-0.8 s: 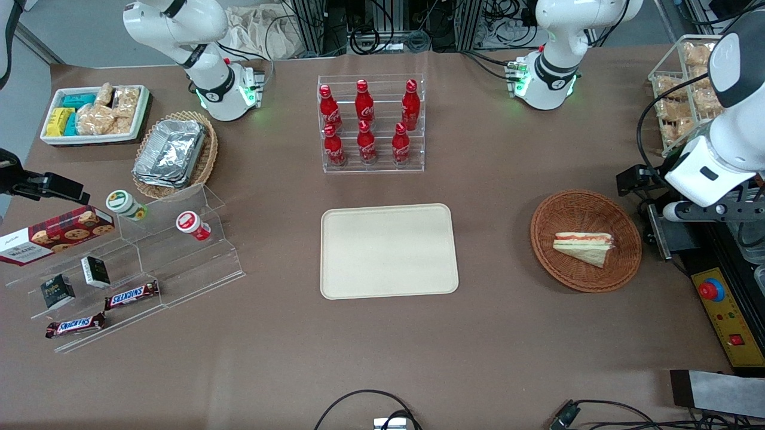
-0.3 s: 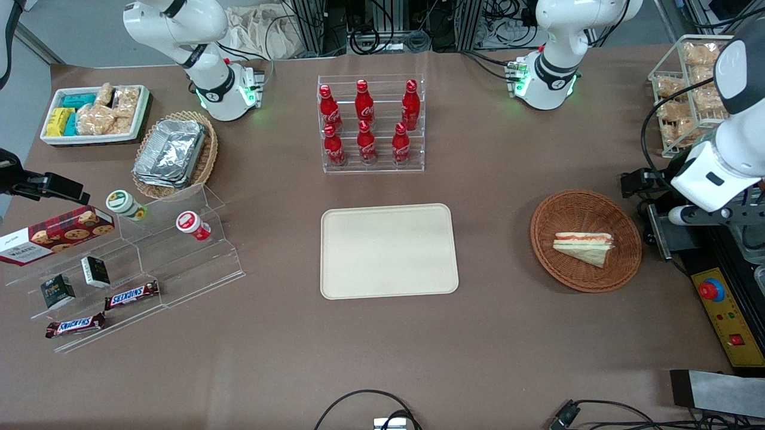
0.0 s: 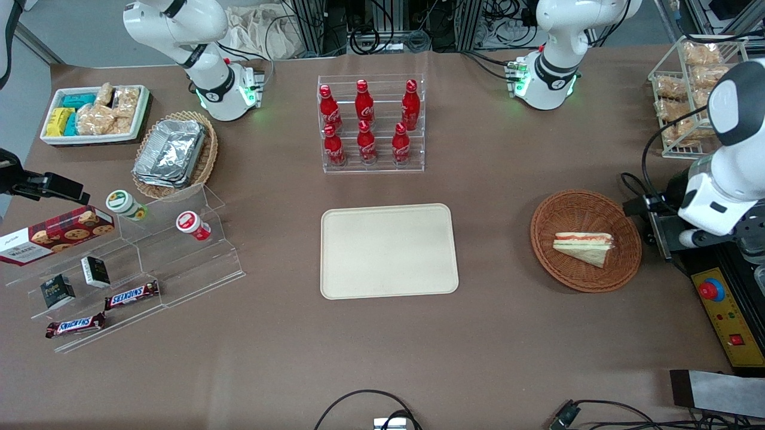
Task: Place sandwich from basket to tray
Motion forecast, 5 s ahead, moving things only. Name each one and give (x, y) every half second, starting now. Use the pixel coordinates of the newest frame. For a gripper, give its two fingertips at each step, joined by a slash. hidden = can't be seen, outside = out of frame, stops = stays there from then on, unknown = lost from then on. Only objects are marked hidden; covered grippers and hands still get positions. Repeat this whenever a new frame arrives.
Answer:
wrapped triangular sandwich: (583, 247) (583, 247) (583, 247) (583, 247) (584, 247) (586, 247) (571, 235) (500, 234) hidden hidden hidden
gripper: (626, 212)/(667, 202) (624, 236)/(649, 214) (603, 251)/(618, 224) (598, 254)/(613, 226) (594, 254)/(607, 228) (598, 252)/(603, 242) (613, 237)/(617, 233) (504, 231)/(510, 229) (444, 243)/(450, 242) (429, 245)/(443, 243) (425, 256)/(459, 248)

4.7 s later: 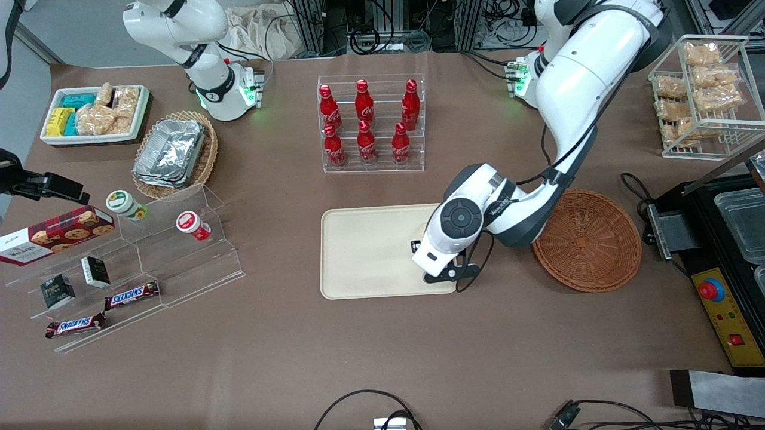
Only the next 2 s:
gripper: (424, 251)/(446, 247) (428, 253)/(463, 245) (449, 244)/(486, 233) (510, 198)/(551, 189) (591, 181)/(635, 177)

